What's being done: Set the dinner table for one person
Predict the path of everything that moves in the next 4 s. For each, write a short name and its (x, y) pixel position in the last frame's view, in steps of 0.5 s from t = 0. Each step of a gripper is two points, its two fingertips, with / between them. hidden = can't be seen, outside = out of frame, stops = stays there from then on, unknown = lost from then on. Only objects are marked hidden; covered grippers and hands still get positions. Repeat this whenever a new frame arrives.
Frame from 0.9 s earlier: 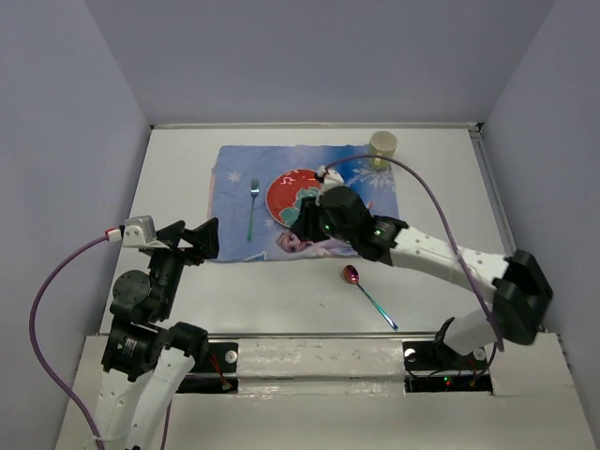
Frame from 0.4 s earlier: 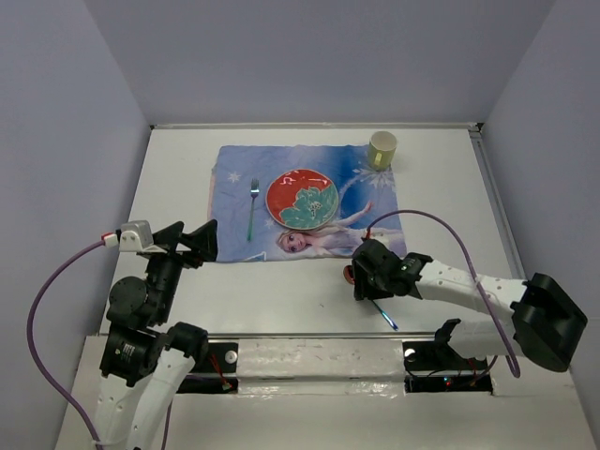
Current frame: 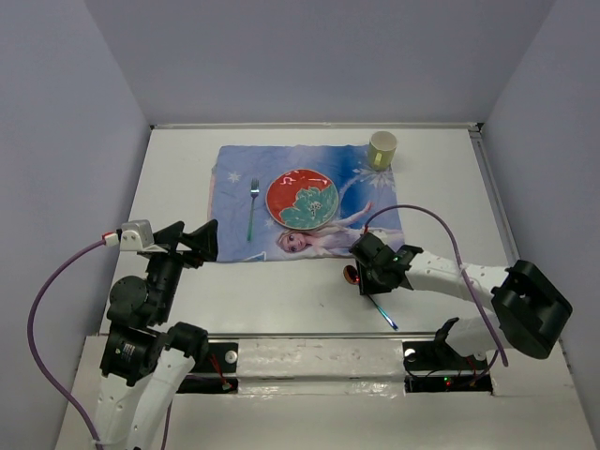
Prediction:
iridescent spoon: (369, 297) (364, 292) (355, 217) (355, 193) (354, 200) stops
robot's left gripper: (183, 220)/(214, 219) (183, 220)/(215, 219) (184, 220)/(215, 219) (185, 220)/(217, 219) (186, 220)/(217, 219) (185, 220)/(216, 218) (185, 218)/(217, 215) (190, 209)/(222, 209) unknown
robot's right gripper: (362, 290)/(371, 289) (363, 287)/(363, 287) (351, 186)/(351, 186) (356, 189)/(356, 189) (356, 194)/(356, 194) (349, 191)/(359, 192) (365, 179)/(381, 176) (423, 213)/(451, 211) unknown

